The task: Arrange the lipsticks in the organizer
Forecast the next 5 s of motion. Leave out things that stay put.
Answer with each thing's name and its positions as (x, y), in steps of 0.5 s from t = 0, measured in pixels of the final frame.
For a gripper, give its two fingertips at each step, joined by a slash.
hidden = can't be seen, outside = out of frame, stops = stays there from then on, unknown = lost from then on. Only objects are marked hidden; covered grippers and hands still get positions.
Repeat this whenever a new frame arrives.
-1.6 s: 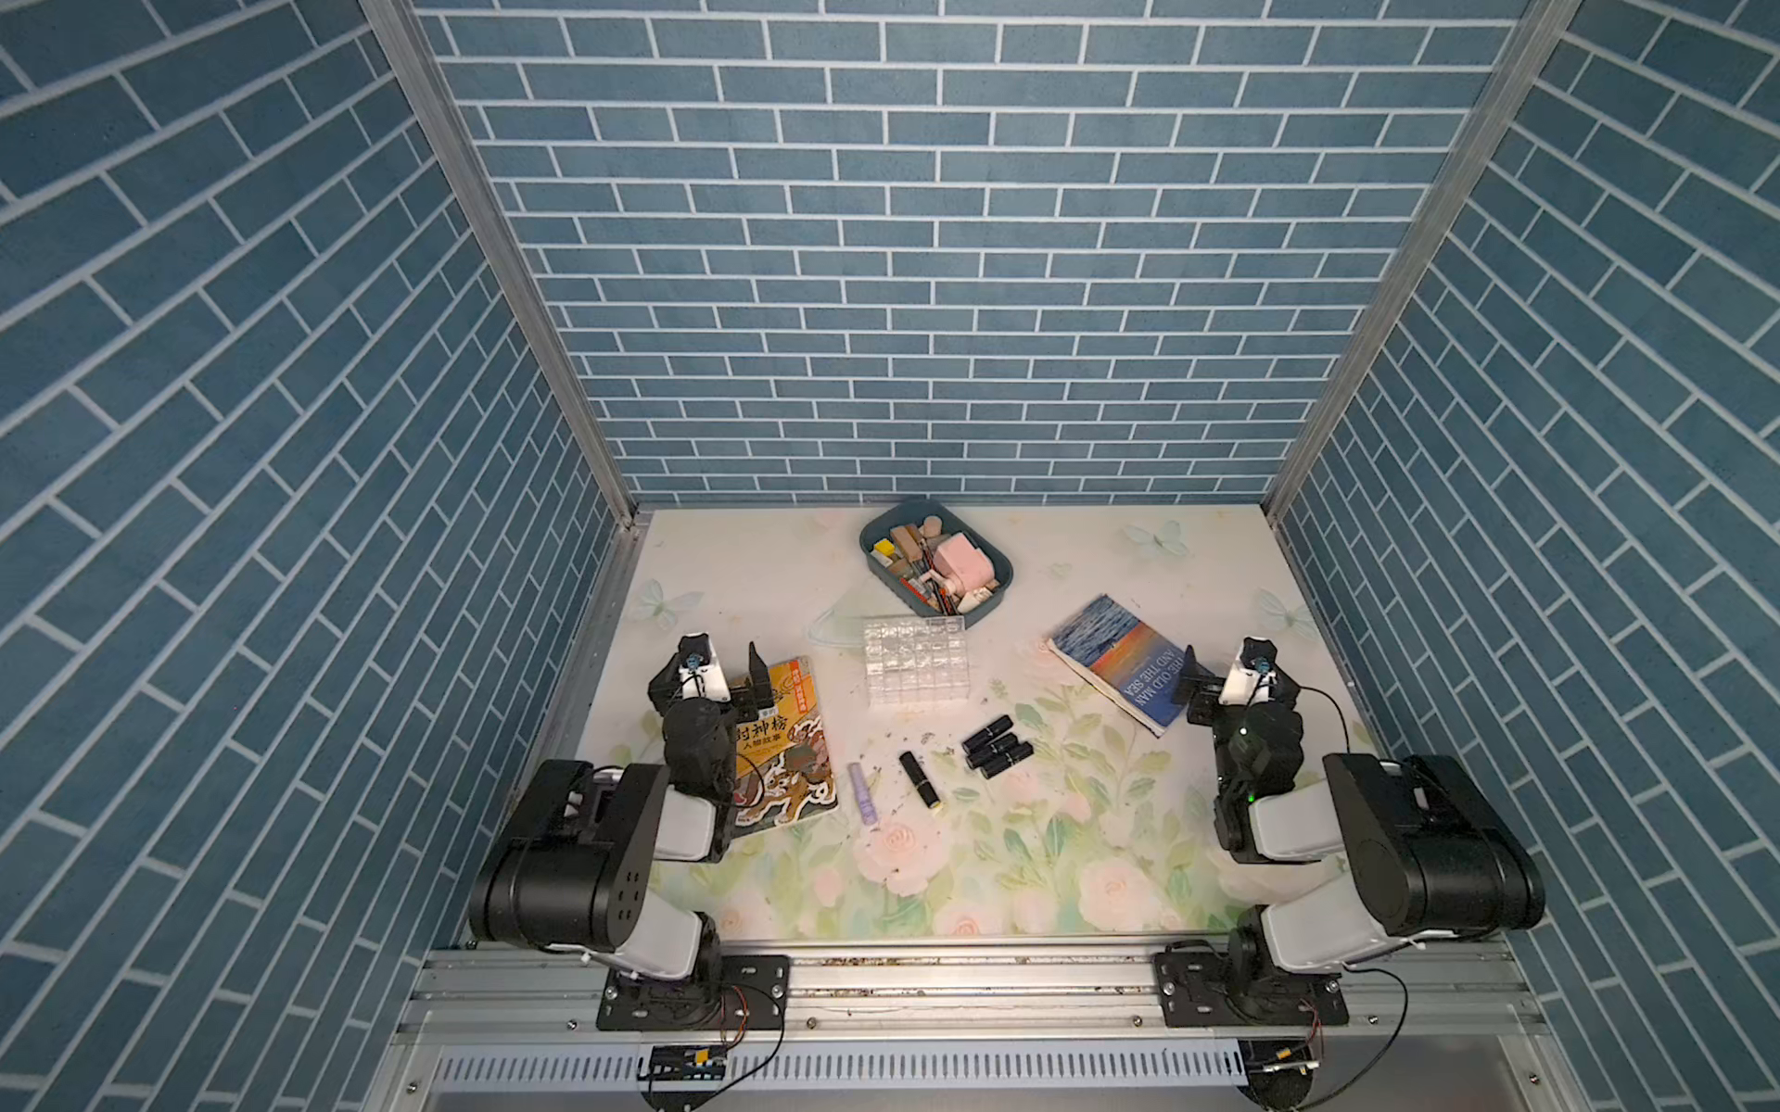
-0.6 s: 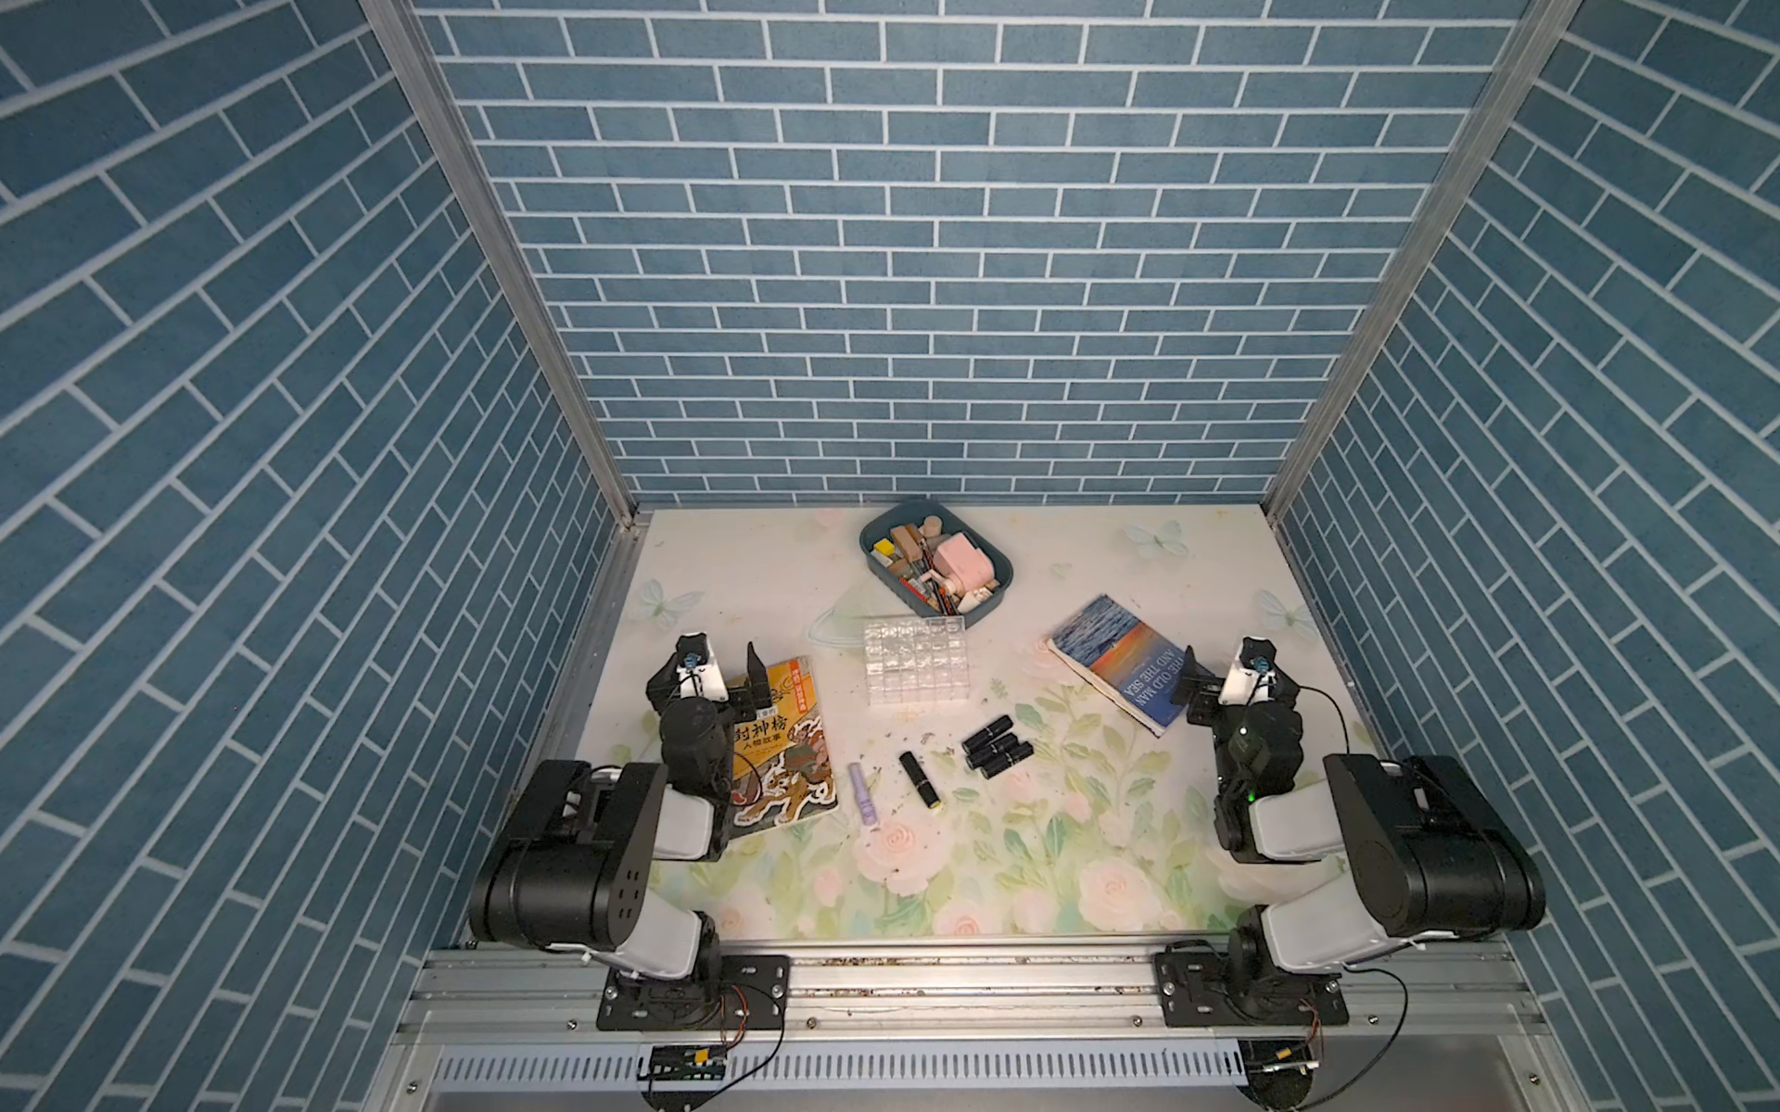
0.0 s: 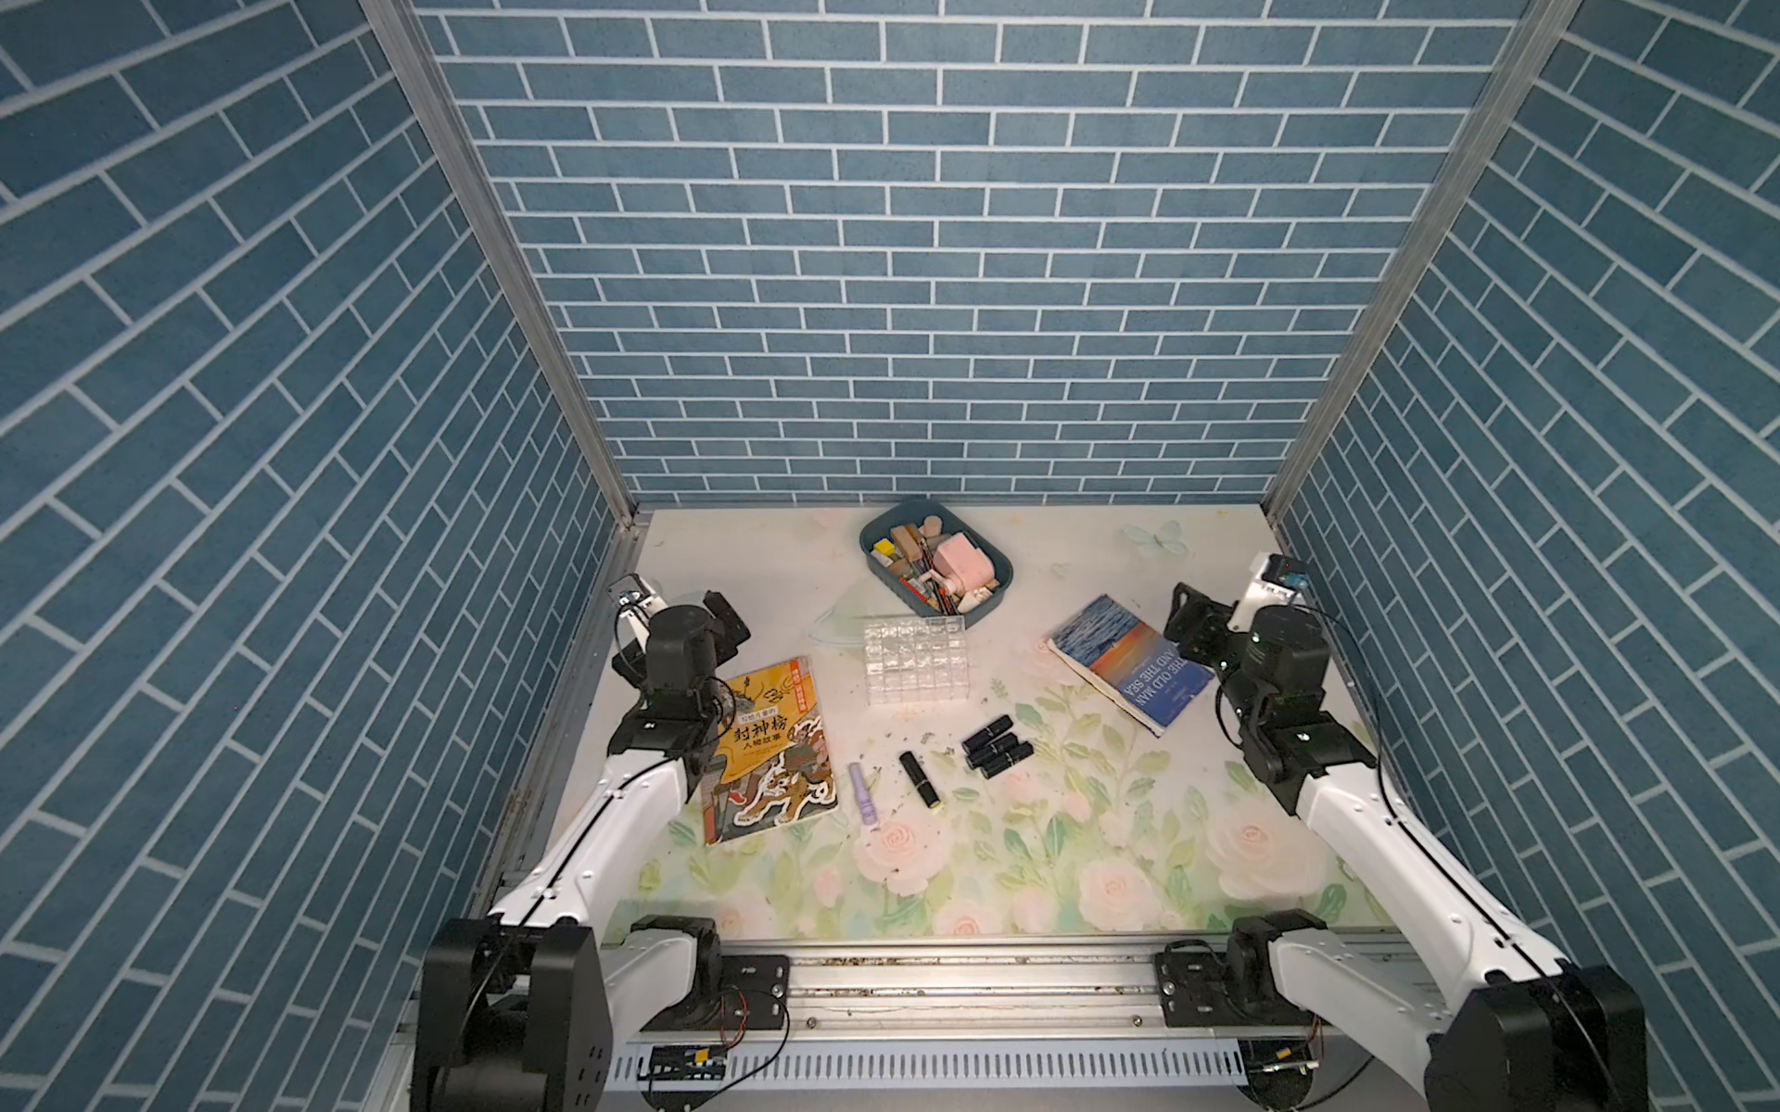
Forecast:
lavender lipstick: (862, 795) (862, 795) (862, 795) hidden hidden hidden hidden hidden (893, 721) stops
robot's left gripper: (647, 635)/(711, 596) (683, 668)/(748, 637) (735, 735)/(797, 710) (770, 750)/(823, 731) (834, 791)/(872, 783) (853, 798)/(878, 794) (859, 798)/(874, 797) (883, 741)/(895, 743) (896, 727)/(906, 732) stops
robot's right gripper: (1177, 587)/(1231, 605) (1033, 653)/(1072, 653) (992, 680)/(1026, 674) (988, 694)/(1017, 689) (970, 728)/(991, 721) (968, 721)/(988, 714) (970, 717)/(990, 711) (938, 714)/(963, 706) (903, 701)/(924, 695) (913, 695)/(938, 688) (893, 701)/(915, 693)

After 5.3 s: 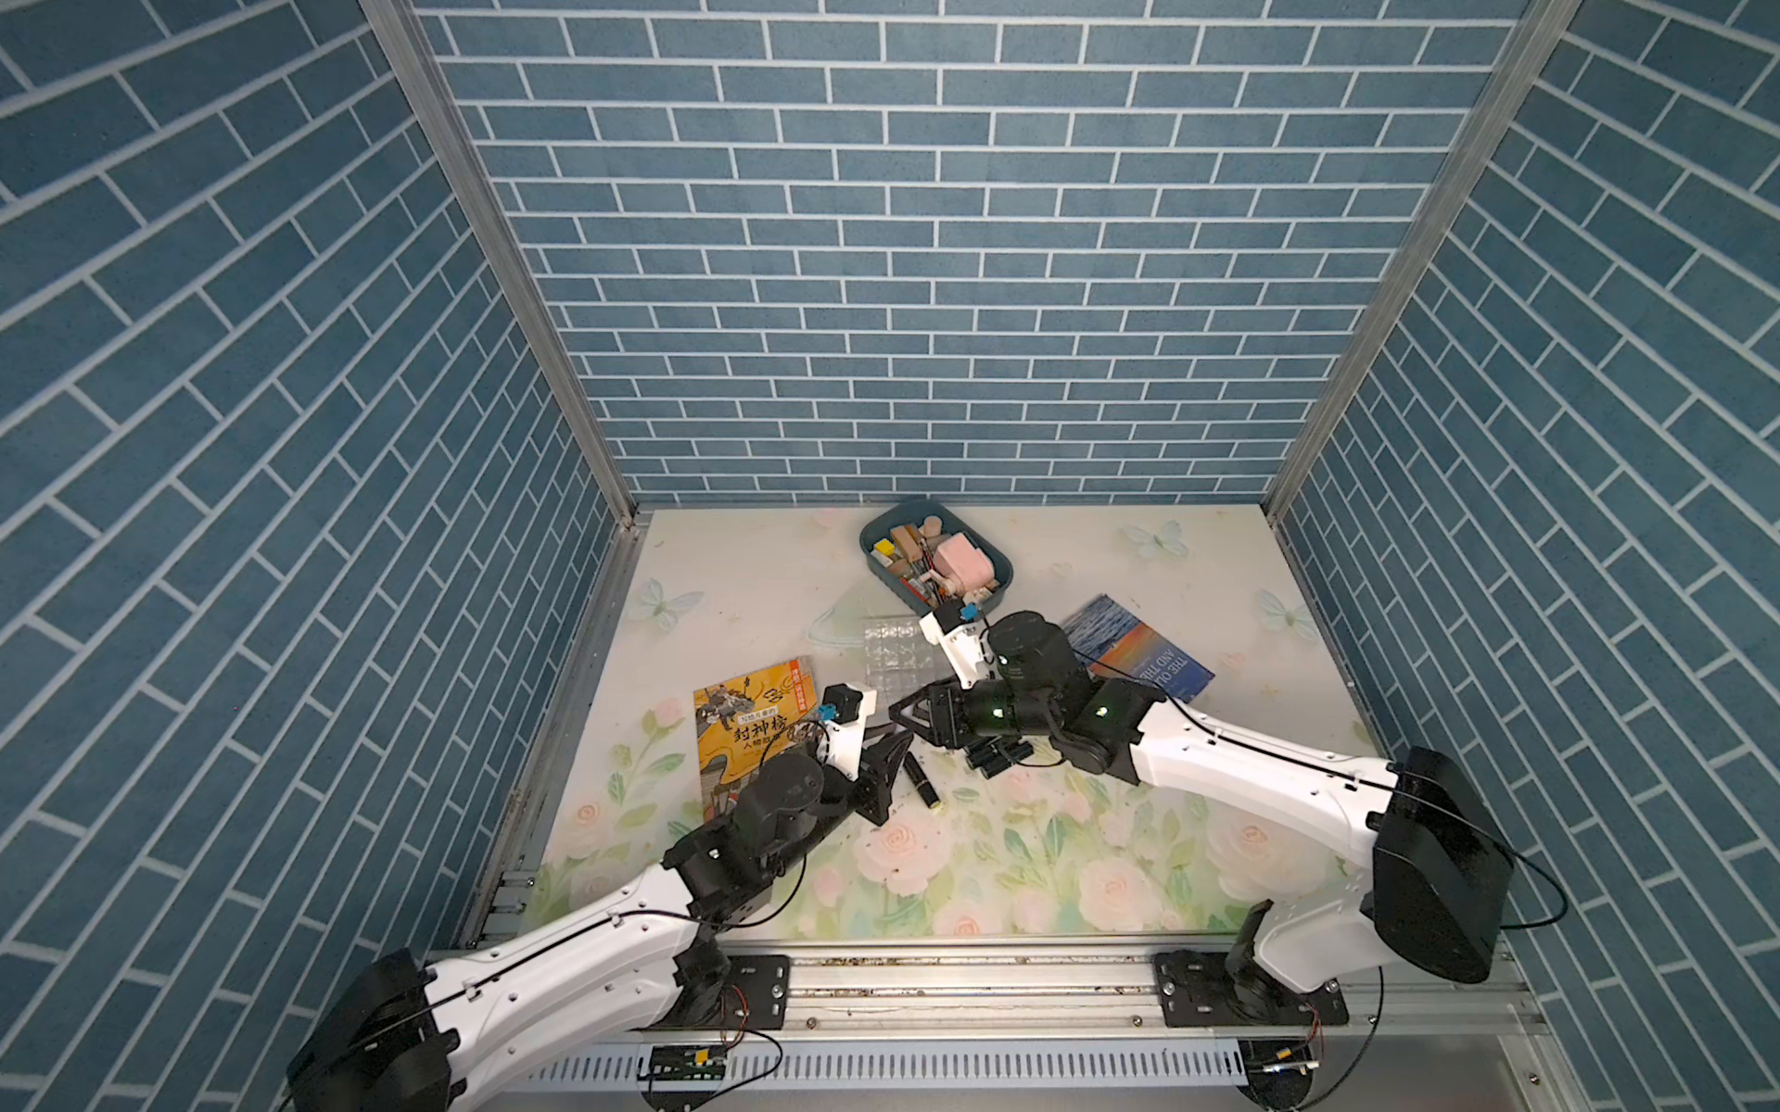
lavender lipstick: (904, 723) (894, 796) (887, 829) (883, 830) (876, 833) (867, 836) (863, 837) hidden (912, 739) stops
robot's left gripper: (902, 729)/(912, 735) (843, 680)/(901, 692) (823, 725)/(870, 723) (844, 798)/(885, 794) (865, 801)/(890, 800) (848, 809)/(877, 810) (857, 812)/(871, 812) (876, 735)/(888, 731) (910, 709)/(920, 704) (919, 708)/(927, 702) (894, 708)/(919, 691)
robot's right gripper: (889, 714)/(904, 709) (911, 658)/(918, 657) (897, 716)/(916, 710) (918, 764)/(939, 754) (928, 776)/(949, 766) (929, 775)/(949, 764) (933, 782)/(953, 771) (923, 796)/(945, 779) (919, 754)/(946, 741) (918, 752)/(930, 747) (911, 752)/(920, 746)

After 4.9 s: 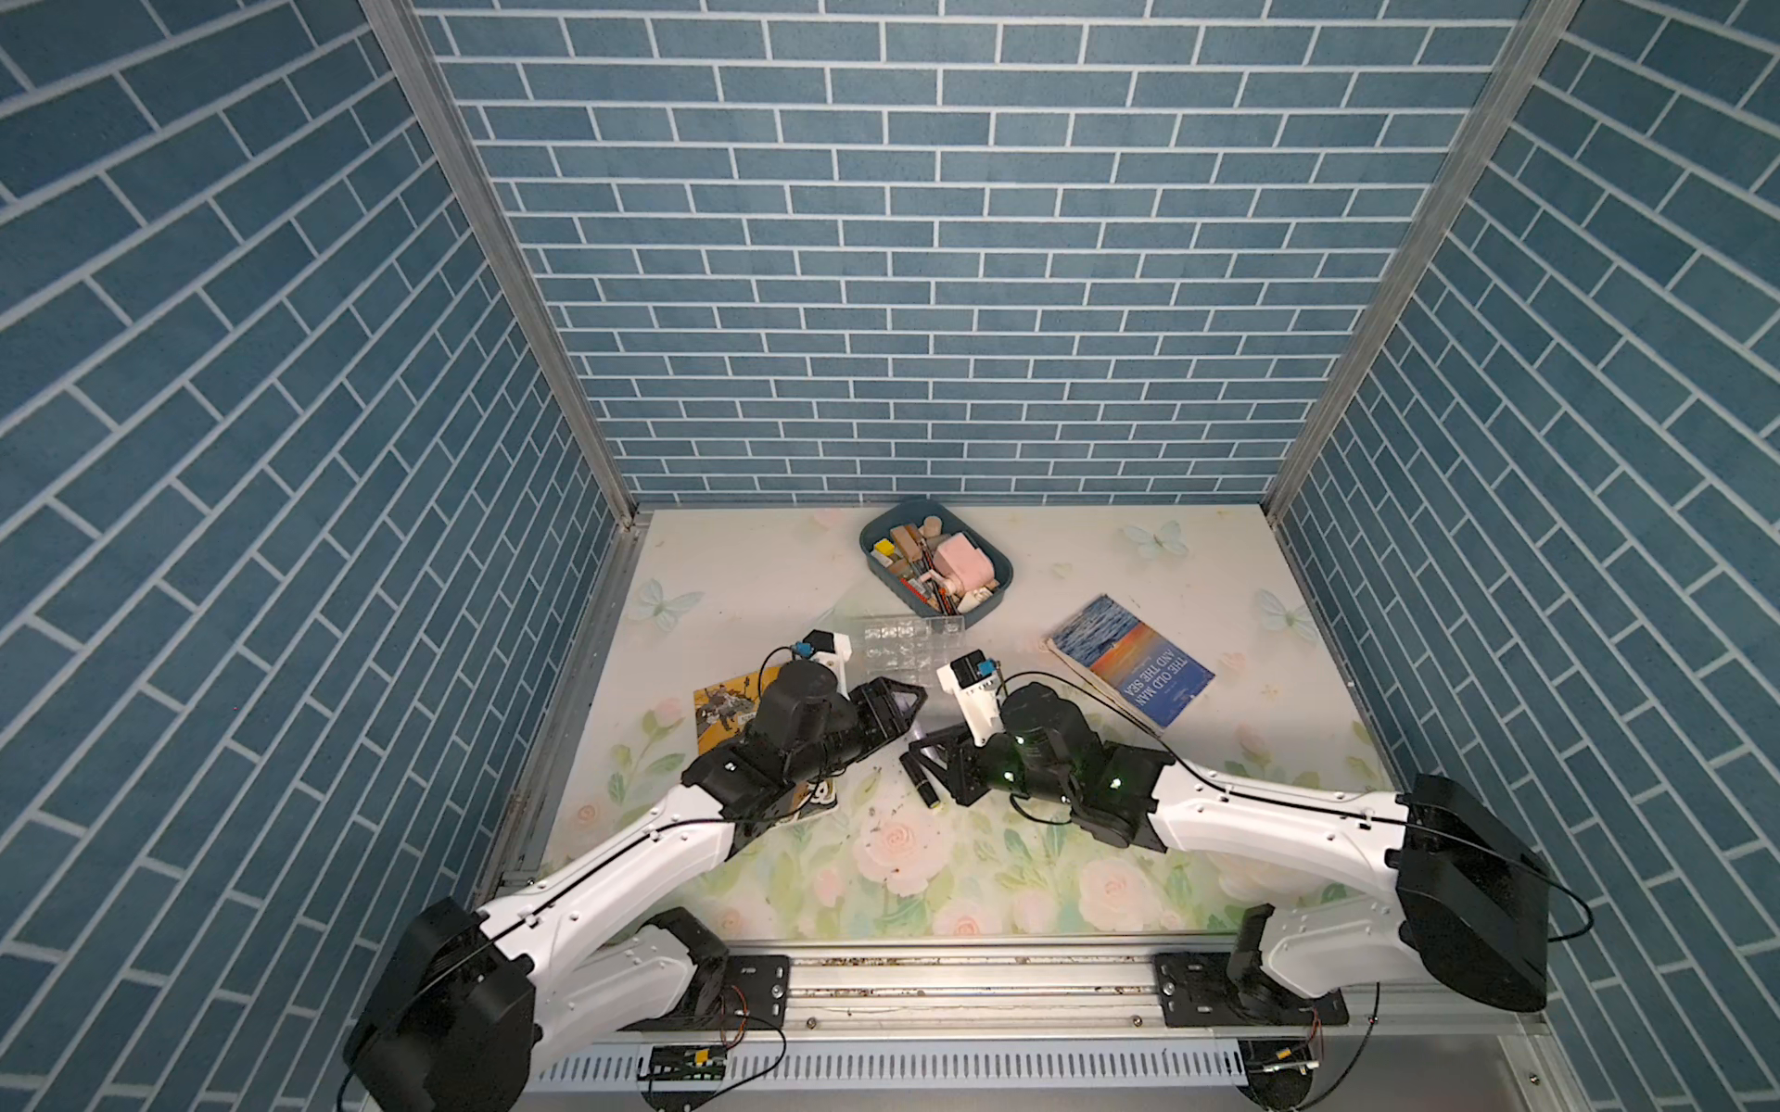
lavender lipstick: (918, 734) (920, 748) (923, 755) (913, 742) (897, 709) (893, 684) (906, 688) (905, 687) hidden hidden hidden
robot's left gripper: (898, 711)/(924, 693) (909, 723)/(931, 717) (914, 738)/(929, 735) (920, 731)/(928, 729) (866, 707)/(870, 702) (867, 673)/(869, 668) (888, 680)/(890, 675) (889, 685)/(892, 669) (800, 662)/(838, 636) (789, 697)/(831, 674) (792, 697)/(833, 675)
robot's right gripper: (911, 748)/(920, 743) (924, 775)/(931, 766) (934, 779)/(941, 770) (927, 776)/(945, 751) (965, 722)/(984, 735) (939, 685)/(947, 702) (919, 666)/(924, 678) (917, 657)/(919, 663) (890, 600)/(899, 602) (874, 601)/(884, 599) (869, 586)/(879, 584)

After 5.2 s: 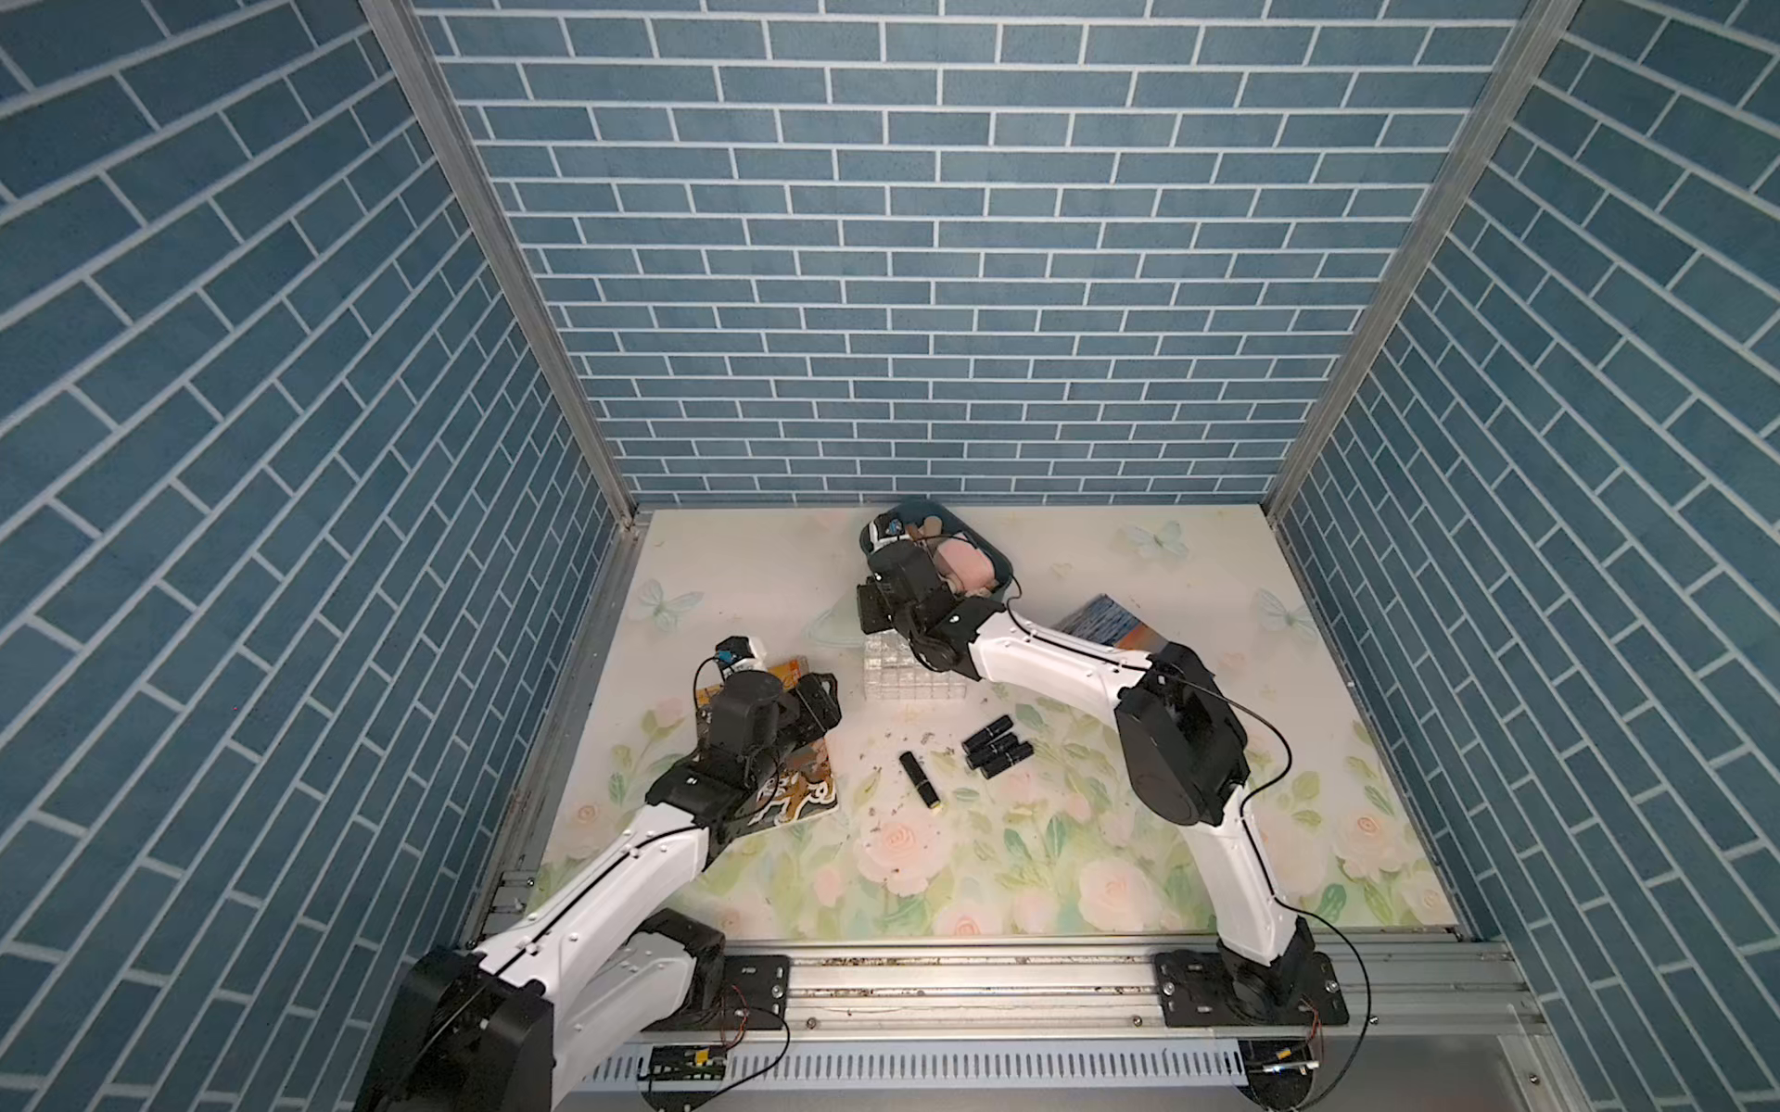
robot's left gripper: (792, 701)/(833, 679) (790, 703)/(831, 680) (790, 702)/(830, 680) (789, 706)/(830, 684) (786, 713)/(826, 691) (849, 741)/(896, 731) (893, 775)/(940, 769) (902, 776)/(942, 774) (867, 734)/(913, 727) (818, 725)/(863, 714) (826, 733)/(869, 721)
robot's right gripper: (865, 585)/(875, 582) (865, 608)/(875, 605) (863, 609)/(873, 606) (862, 612)/(871, 609) (849, 611)/(878, 602) (912, 620)/(947, 611) (967, 669)/(1002, 662) (971, 682)/(1006, 676) (936, 729)/(971, 717) (904, 792)/(936, 771) (916, 785)/(927, 777)

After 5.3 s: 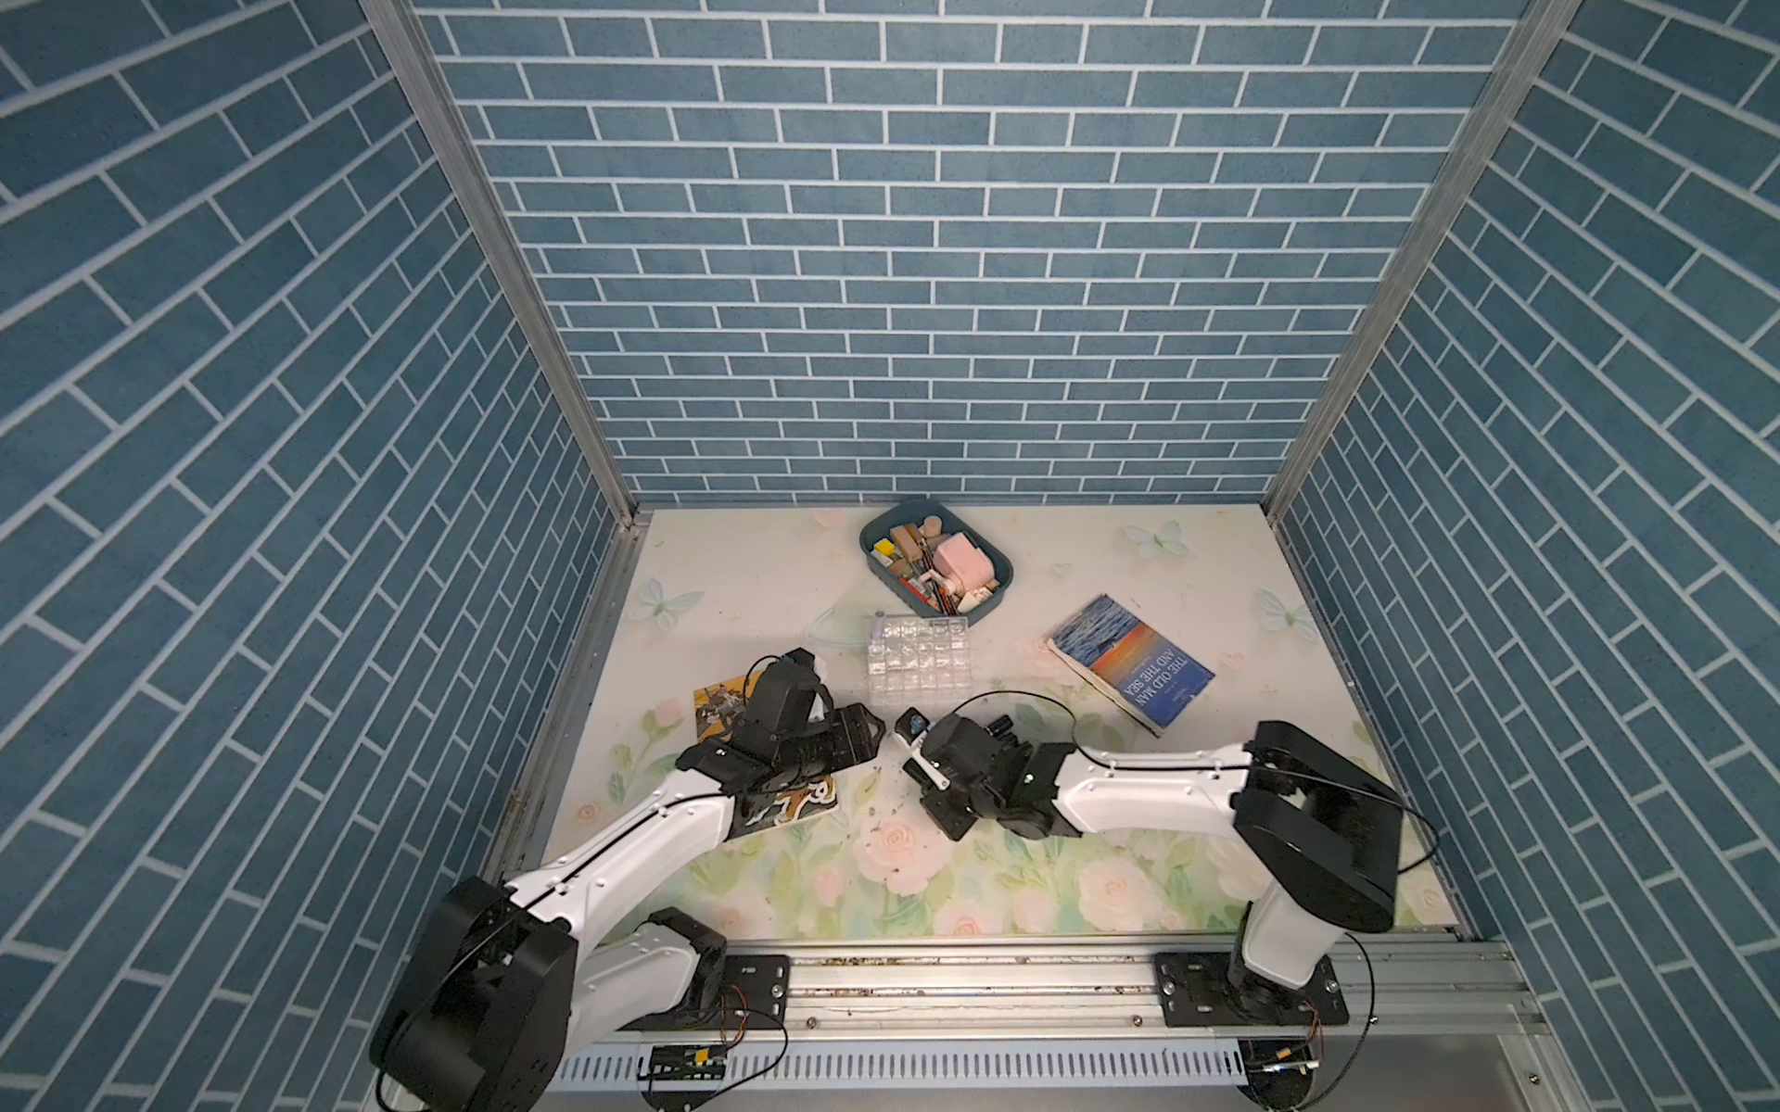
black lipstick: (918, 776) (909, 762) (905, 754) (909, 741) hidden hidden hidden hidden hidden hidden (882, 625)
robot's left gripper: (842, 743)/(884, 728) (890, 753)/(913, 741) (898, 752)/(913, 745) (909, 740)/(918, 736) (890, 610)/(904, 610) (916, 579)/(930, 584) (888, 570)/(901, 575) (896, 587)/(909, 592) (890, 596)/(903, 601) (876, 601)/(901, 611) (910, 593)/(949, 604)
robot's right gripper: (925, 793)/(935, 782) (923, 786)/(930, 771) (919, 778)/(925, 763) (914, 768)/(921, 753) (981, 696)/(1006, 678) (1007, 705)/(1028, 698) (1012, 701)/(1032, 694) (1013, 702)/(1032, 696) (1013, 702)/(1032, 696) (1012, 702)/(1031, 696) (1039, 698)/(1059, 697)

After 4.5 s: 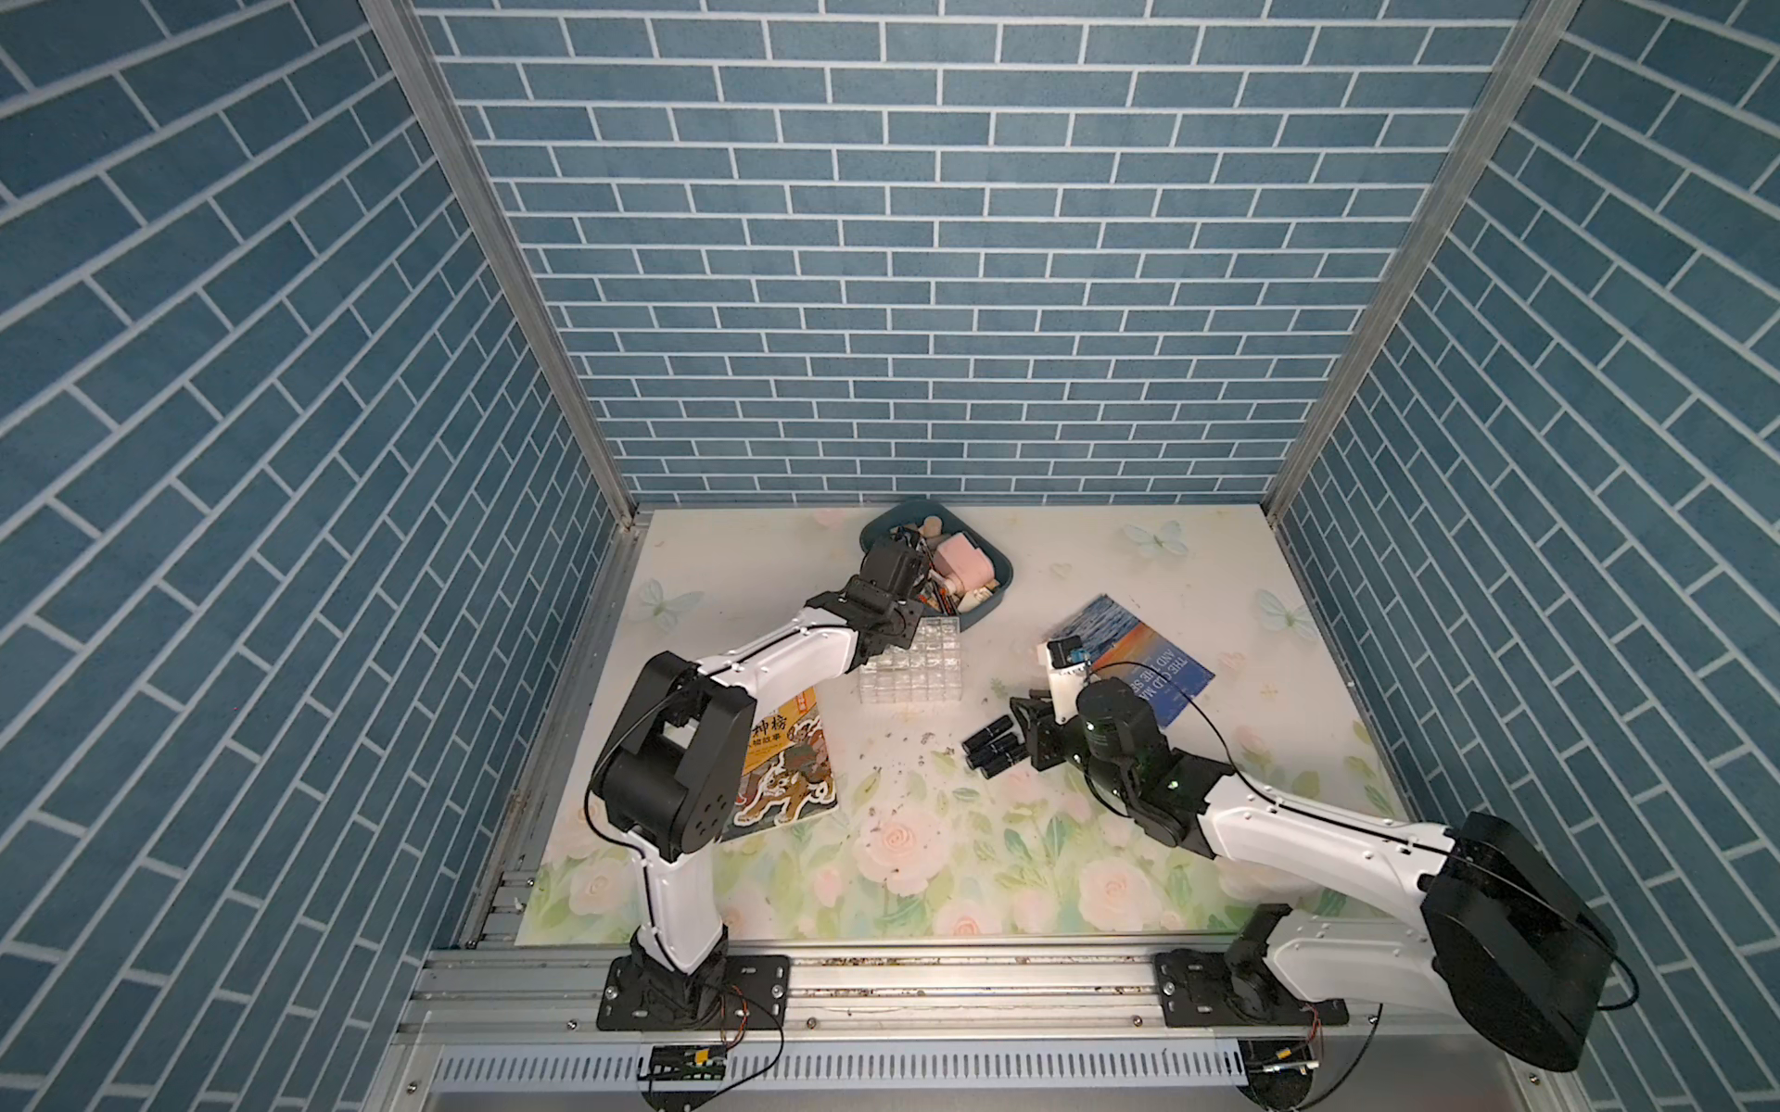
black lipstick: (1007, 759) (1007, 759) hidden hidden hidden hidden (982, 706) (993, 705) (1004, 703) hidden hidden
robot's left gripper: (874, 598)/(902, 608) (918, 609)/(956, 620) (987, 762)/(1015, 779) (1007, 753)/(1028, 768) (1000, 762)/(1015, 773) (997, 766)/(1010, 777) (985, 719)/(997, 727) (1000, 713)/(1008, 722) (990, 699)/(1005, 712) (838, 672)/(870, 670) (785, 686)/(816, 678)
robot's right gripper: (1012, 702)/(1031, 696) (1043, 697)/(1063, 697) (1061, 702)/(1079, 705) (1070, 707)/(1087, 710) (1071, 709)/(1088, 713) (1070, 710)/(1087, 713) (1036, 698)/(1060, 703) (998, 688)/(1016, 692) (1001, 682)/(1009, 684) (971, 630)/(985, 633) (909, 591)/(923, 592)

